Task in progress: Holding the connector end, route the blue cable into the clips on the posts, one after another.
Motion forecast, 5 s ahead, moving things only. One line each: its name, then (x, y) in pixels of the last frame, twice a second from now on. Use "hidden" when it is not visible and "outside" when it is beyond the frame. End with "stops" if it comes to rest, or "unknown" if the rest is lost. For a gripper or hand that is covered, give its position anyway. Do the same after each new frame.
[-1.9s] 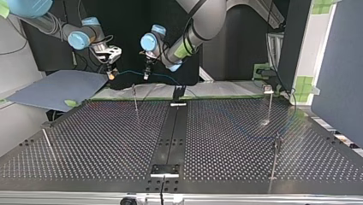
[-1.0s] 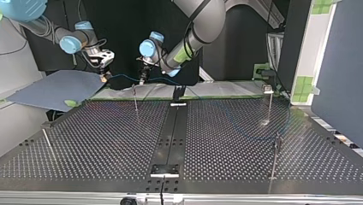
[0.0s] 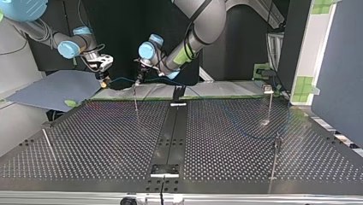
blue cable: (213, 103) (212, 104) (211, 106) (209, 109) (208, 113) (207, 111) (206, 111) (205, 113) (205, 114) (207, 107) (209, 102)
robot's left gripper: (137, 85) (141, 89) (143, 89) (145, 95) (143, 103) (147, 100) (148, 105) (147, 104) (152, 102) (144, 90) (140, 83)
robot's right gripper: (106, 82) (106, 84) (106, 85) (105, 86) (104, 87) (102, 90) (97, 94) (97, 95) (96, 96) (96, 95) (98, 93)

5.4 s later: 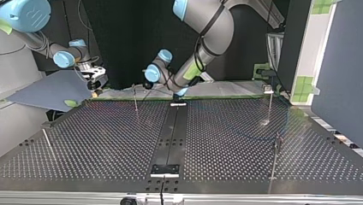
robot's left gripper: (145, 89) (138, 92) (140, 90) (140, 89) (139, 82) (137, 83) (136, 81) (136, 81) (136, 80) (151, 97) (173, 101)

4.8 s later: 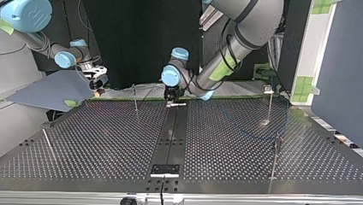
blue cable: (209, 101) (209, 101) (210, 101) (210, 101) (210, 101) (210, 101) (208, 102) (207, 102) (204, 105) (202, 107) (202, 107)
robot's left gripper: (168, 102) (176, 96) (182, 88) (185, 79) (189, 77) (199, 72) (205, 60) (210, 51) (216, 41) (219, 37) (219, 37)
robot's right gripper: (100, 92) (101, 92) (102, 92) (103, 93) (104, 93) (104, 93) (104, 93) (96, 92) (90, 96) (86, 102) (86, 102)

